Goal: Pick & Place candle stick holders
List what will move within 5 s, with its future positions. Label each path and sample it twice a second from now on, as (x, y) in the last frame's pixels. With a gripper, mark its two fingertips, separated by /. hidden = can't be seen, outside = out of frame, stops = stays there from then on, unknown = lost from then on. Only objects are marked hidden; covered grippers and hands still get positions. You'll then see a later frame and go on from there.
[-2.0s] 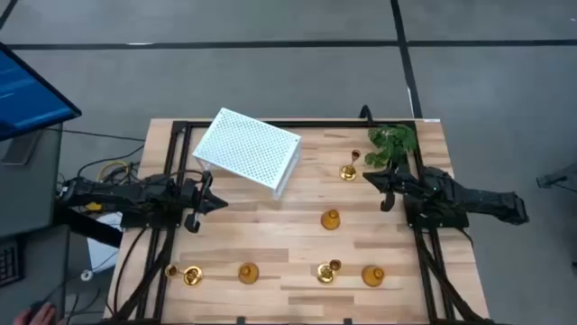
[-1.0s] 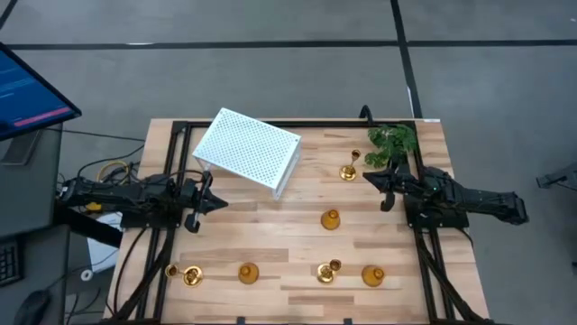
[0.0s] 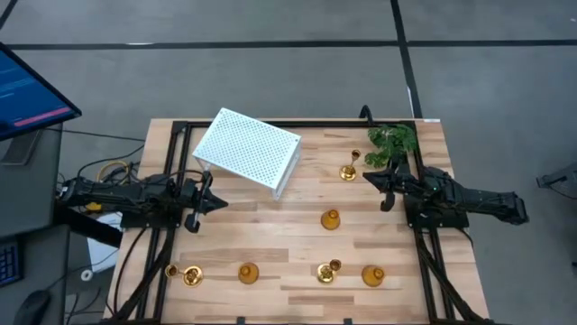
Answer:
tall gold candlestick holder: (329, 271) (329, 271) (329, 271) (329, 271) (329, 271) (329, 271) (329, 271) (329, 271) (329, 270) (329, 269) (330, 226)
robot's left gripper: (227, 203)/(227, 204) (227, 201)/(227, 201) (223, 197)/(223, 198) (212, 169)/(212, 169) (246, 168)/(246, 168) (227, 152)/(227, 152) (224, 149)/(224, 149) stops
robot's right gripper: (363, 174)/(363, 174) (363, 174)/(363, 174) (364, 172)/(364, 172) (384, 157)/(383, 155) (376, 174)/(375, 164) (370, 247)/(367, 236) (346, 269)/(342, 251) (333, 280)/(325, 261) (328, 282)/(322, 266) (327, 273)/(325, 269) (327, 259)/(327, 258)

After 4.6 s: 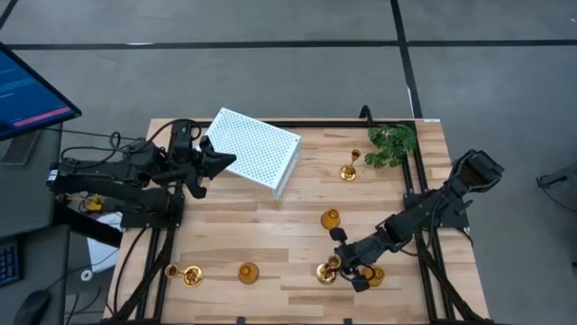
tall gold candlestick holder: (329, 269) (330, 215) (331, 161) (308, 131) (271, 116) (248, 109) (248, 116) stops
robot's left gripper: (224, 149)/(224, 149) (224, 149)/(224, 149) (211, 144)/(211, 144) (208, 143)/(208, 143) (208, 142)/(208, 143) (209, 139)/(208, 140) (211, 140)/(211, 140) (216, 137)/(216, 137) (233, 140)/(238, 148) (238, 124)/(246, 132) (249, 118)/(254, 128)
robot's right gripper: (326, 272)/(325, 269) (329, 252)/(328, 252) (329, 174)/(329, 173) (298, 109)/(298, 109) (252, 98)/(252, 97) (245, 115)/(245, 114) (248, 118)/(248, 118) (248, 123)/(250, 113) (281, 117)/(283, 102) (361, 117)/(364, 97) (397, 124)/(398, 102)

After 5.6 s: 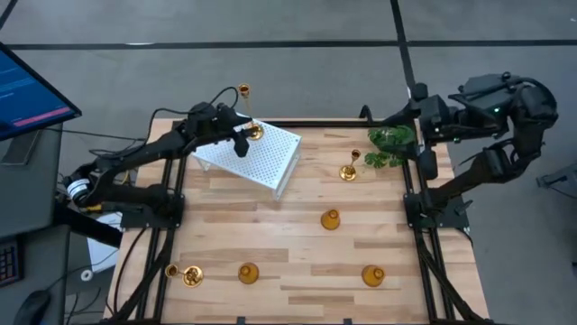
tall gold candlestick holder: (251, 114) (250, 113) (250, 113) (249, 112) (248, 111) (239, 106) (228, 101) stops
robot's left gripper: (254, 115)/(258, 123) (243, 119)/(248, 127) (251, 112)/(257, 124) (253, 109)/(257, 117) (254, 111)/(255, 112) (223, 89)/(224, 90) (230, 101)/(231, 101) (229, 101)/(230, 101) (228, 101)/(231, 103) (219, 99)/(228, 106) (217, 121)/(223, 129)

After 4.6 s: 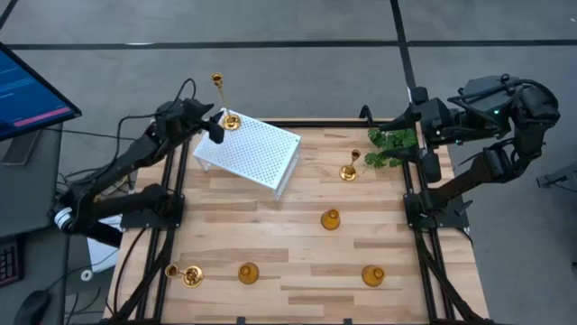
robot's left gripper: (214, 103)/(223, 110) (225, 134)/(229, 142) (228, 179)/(228, 189) (215, 200)/(218, 209) (198, 212)/(202, 217) (200, 215)/(207, 215) (198, 201)/(203, 202) (195, 203)/(198, 206) (178, 215)/(180, 219) (173, 228)/(184, 233) (174, 241)/(186, 245)
robot's right gripper: (381, 152)/(379, 130) (381, 152)/(379, 130) (381, 152)/(379, 130) (382, 155)/(379, 133) (382, 157)/(379, 134) (384, 164)/(378, 142) (357, 167)/(351, 144) (339, 183)/(328, 163) (357, 175)/(346, 154) (359, 177)/(349, 157) (365, 183)/(353, 164)

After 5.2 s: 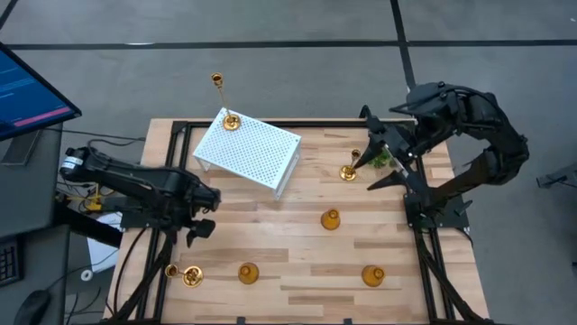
tall gold candlestick holder: (185, 274) (185, 274) (185, 274) (185, 274) (185, 274) (185, 274) (185, 274) (185, 274) (185, 276) (198, 265) (219, 246)
robot's left gripper: (177, 246)/(190, 249) (180, 252)/(192, 255) (176, 258)/(188, 262) (183, 262)/(195, 266) (177, 272)/(187, 278) (176, 275)/(186, 281) (170, 279)/(177, 284) (173, 281)/(176, 284) (171, 282)/(173, 284) (194, 270)/(197, 270) (216, 249)/(218, 249)
robot's right gripper: (367, 190)/(355, 170) (370, 196)/(357, 177) (371, 198)/(358, 178) (372, 198)/(358, 179) (374, 200)/(360, 181) (378, 209)/(362, 189) (378, 209)/(362, 189) (376, 208)/(360, 188) (376, 208)/(360, 188) (370, 204)/(356, 184) (368, 207)/(355, 188)

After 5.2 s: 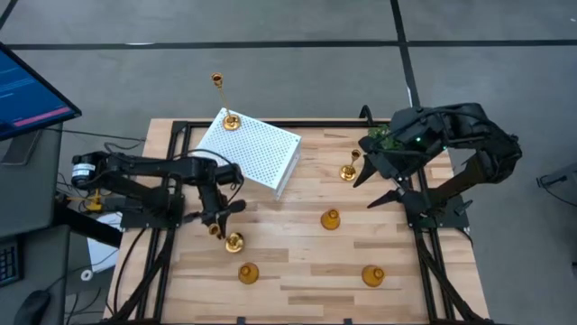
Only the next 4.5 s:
tall gold candlestick holder: (227, 238) (235, 228) (242, 225) (248, 228) (249, 237) (261, 240) stops
robot's left gripper: (223, 240)/(225, 240) (232, 230)/(234, 229) (241, 229)/(244, 227) (248, 236)/(250, 234) (248, 245)/(251, 243) (260, 246)/(262, 245) (259, 248)/(261, 246) (260, 246)/(263, 245) (259, 247)/(266, 243) (259, 247)/(268, 241)
robot's right gripper: (368, 207)/(355, 188) (369, 207)/(356, 188) (370, 208)/(356, 189) (371, 210)/(357, 191) (374, 212)/(359, 193) (376, 213)/(360, 195) (376, 213)/(361, 195) (377, 213)/(362, 195) stops

